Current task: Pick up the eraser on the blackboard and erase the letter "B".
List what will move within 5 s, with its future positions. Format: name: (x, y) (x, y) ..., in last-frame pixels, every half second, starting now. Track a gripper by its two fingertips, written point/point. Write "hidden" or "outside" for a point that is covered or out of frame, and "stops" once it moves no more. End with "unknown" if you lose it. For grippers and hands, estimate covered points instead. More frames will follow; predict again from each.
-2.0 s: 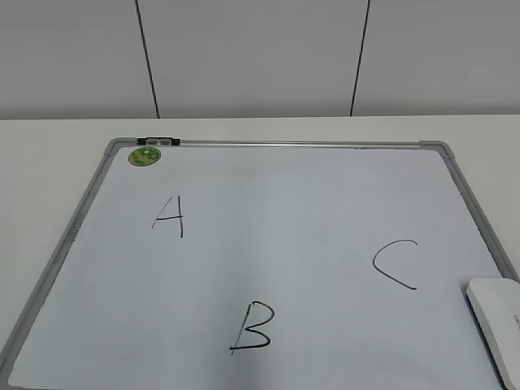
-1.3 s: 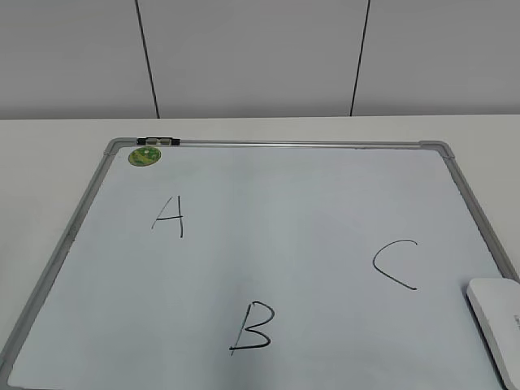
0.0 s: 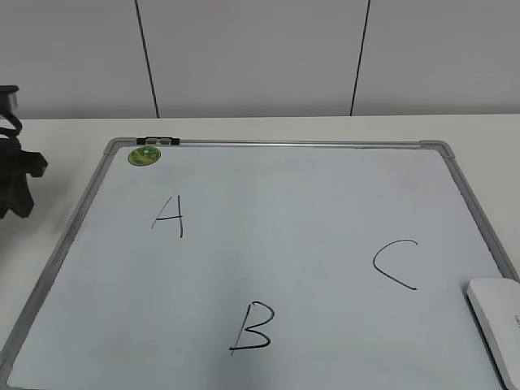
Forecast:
robot's left gripper: (50, 192)/(69, 192) (84, 207)/(100, 208) (87, 224)/(103, 225) (94, 225)/(100, 225) (97, 225)/(99, 225) stops
robot's right gripper: outside outside outside outside outside outside outside outside (505, 328)/outside (492, 329)/outside (487, 335)/outside

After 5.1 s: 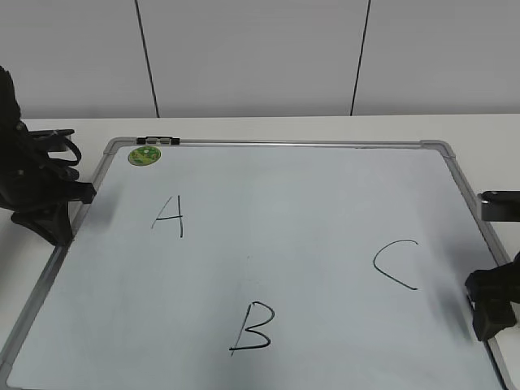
white whiteboard eraser: (507, 333) (507, 333) (500, 334) (427, 285) (363, 288) (306, 309) (292, 314) (288, 316) (280, 323) (271, 334) (271, 335)
robot's right gripper: (483, 334)/outside (487, 338)/outside (486, 338)/outside (406, 270)/(449, 263) (304, 277)/(341, 256) (269, 309)/(304, 284) (264, 317)/(298, 292) (256, 323)/(290, 294) (249, 331)/(282, 301) (238, 345)/(271, 311) (238, 345)/(271, 312)

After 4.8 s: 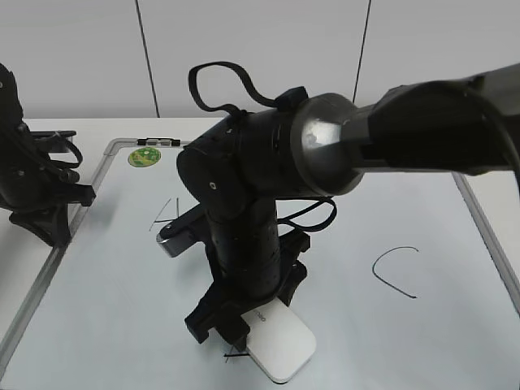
white whiteboard eraser: (271, 335) (271, 336) (299, 305) (296, 309) (281, 327) (262, 350) (243, 312) (333, 210) (448, 182) (483, 209) (483, 226)
robot's right gripper: (237, 345)/(270, 311) (243, 338)/(276, 305) (275, 308)/(306, 277) (273, 311)/(304, 280) (251, 337)/(283, 301) (229, 366)/(261, 325) (214, 348)/(247, 307) (301, 205)/(338, 184) (426, 161)/(470, 156) (465, 209)/(509, 209) (458, 231)/(498, 229)

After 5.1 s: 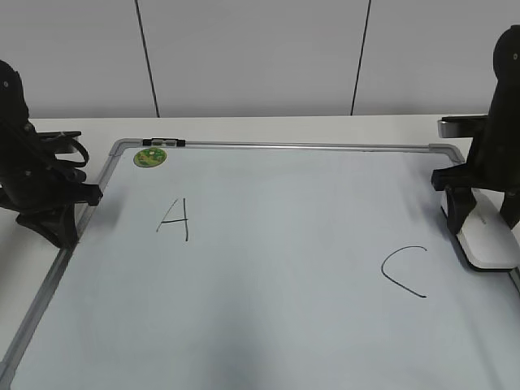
robot's left gripper: (106, 229)/(109, 229) (106, 229)/(109, 229) (105, 229)/(109, 229) (104, 229)/(110, 229) (61, 191)/(107, 195) (38, 147)/(85, 150) outside/(23, 178) outside outside outside outside
robot's right gripper: (458, 230)/(499, 228) (457, 233)/(498, 231) (456, 236)/(496, 234) (444, 224)/(495, 223) (448, 176)/(500, 178) (477, 173)/outside (484, 205)/outside outside outside outside outside

